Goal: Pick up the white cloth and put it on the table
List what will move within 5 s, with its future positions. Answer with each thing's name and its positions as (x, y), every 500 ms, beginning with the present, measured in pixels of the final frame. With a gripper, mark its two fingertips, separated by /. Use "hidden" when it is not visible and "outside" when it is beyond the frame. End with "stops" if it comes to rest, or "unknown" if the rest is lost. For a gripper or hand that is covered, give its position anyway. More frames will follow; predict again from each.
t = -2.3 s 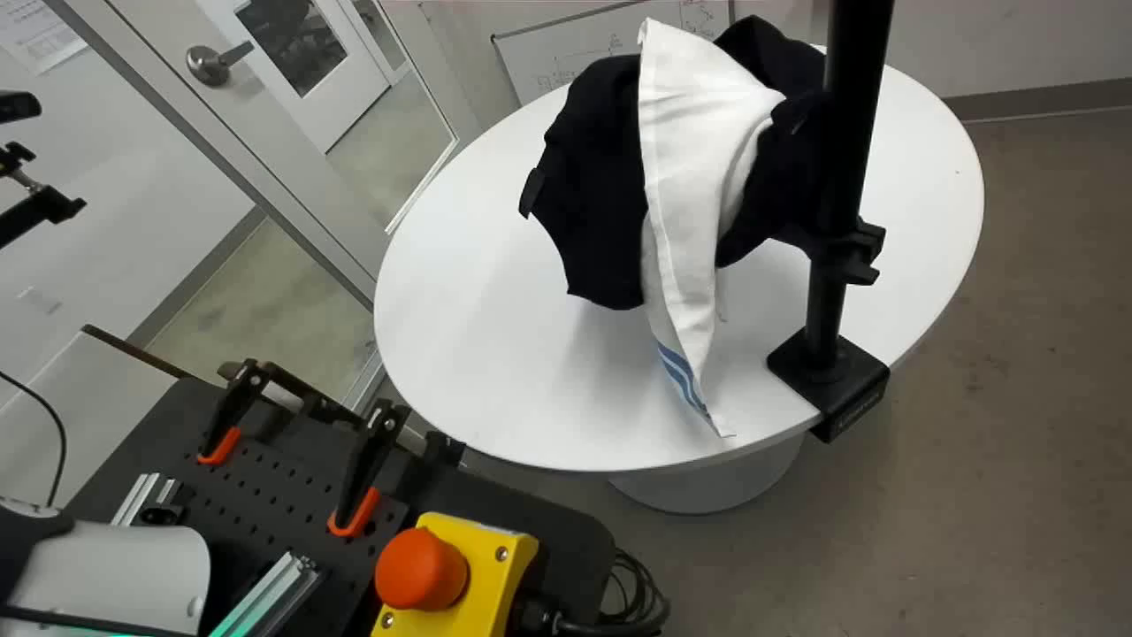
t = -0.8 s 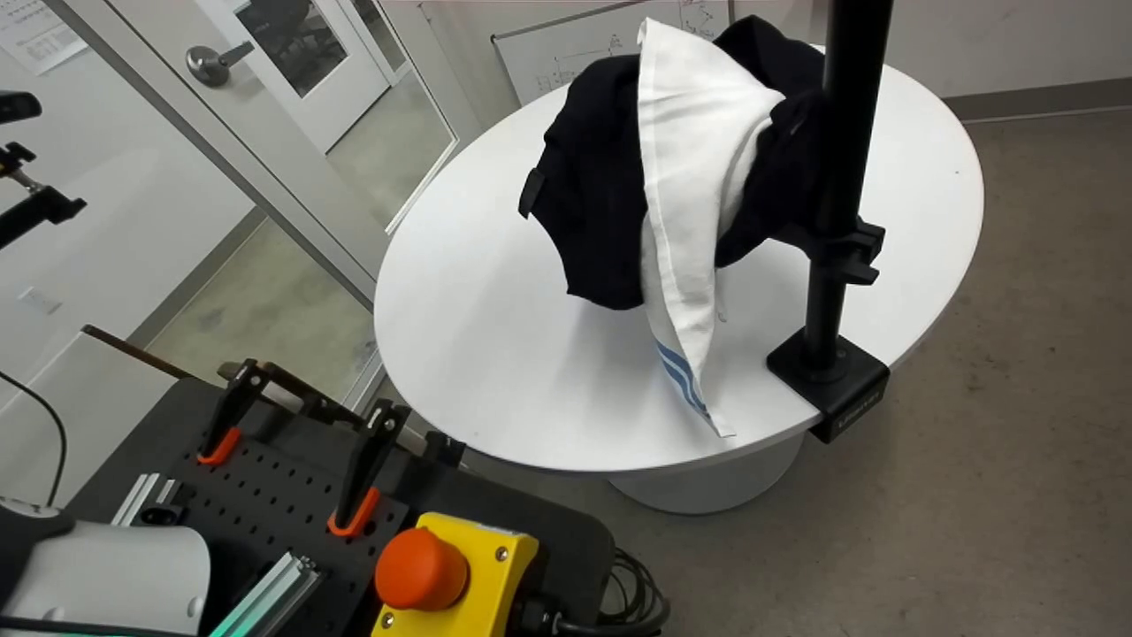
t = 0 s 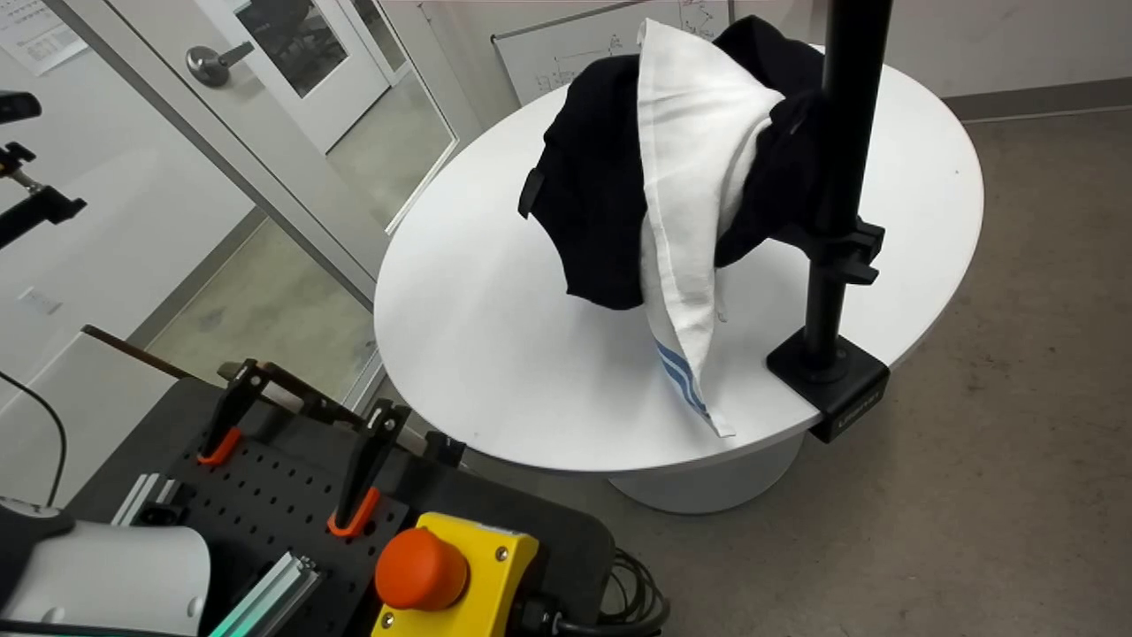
white cloth with blue stripes: (693, 184) (693, 184) (693, 184) (693, 184) (693, 183) (693, 178) (683, 158) (665, 131) (646, 96) (651, 66) (654, 41)
black garment: (665, 166) (665, 166) (665, 166) (665, 166) (665, 166) (665, 166) (668, 159) (677, 140) (693, 117) (700, 122) (697, 150)
robot gripper: outside outside outside (633, 44)/(689, 44) (646, 67)/(680, 74) (664, 65)/(673, 69) outside outside outside outside outside

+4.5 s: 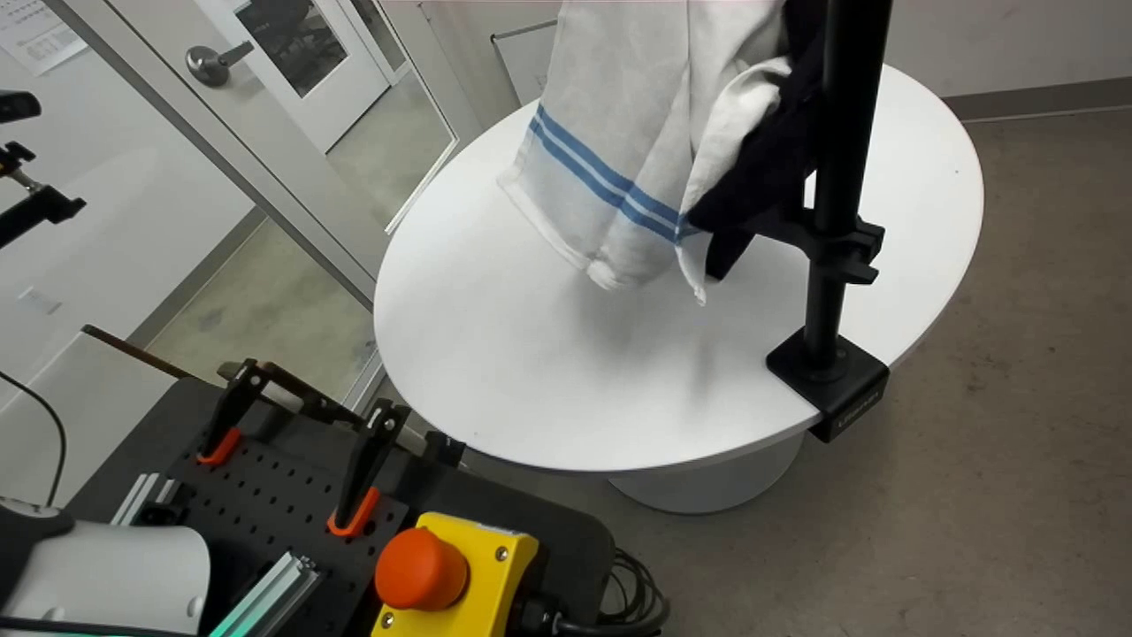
white cloth with blue stripes: (651, 64) (654, 39) (658, 14) (652, 8) (605, 2) (517, 0) (363, 0) (320, 35) (339, 149) (362, 208) (453, 333)
black garment: (700, 122) (697, 152) (693, 182) (701, 209) (706, 225) stops
robot gripper: outside outside outside outside outside outside outside outside outside (195, 10)/(206, 5) (196, 47)/(237, 23)

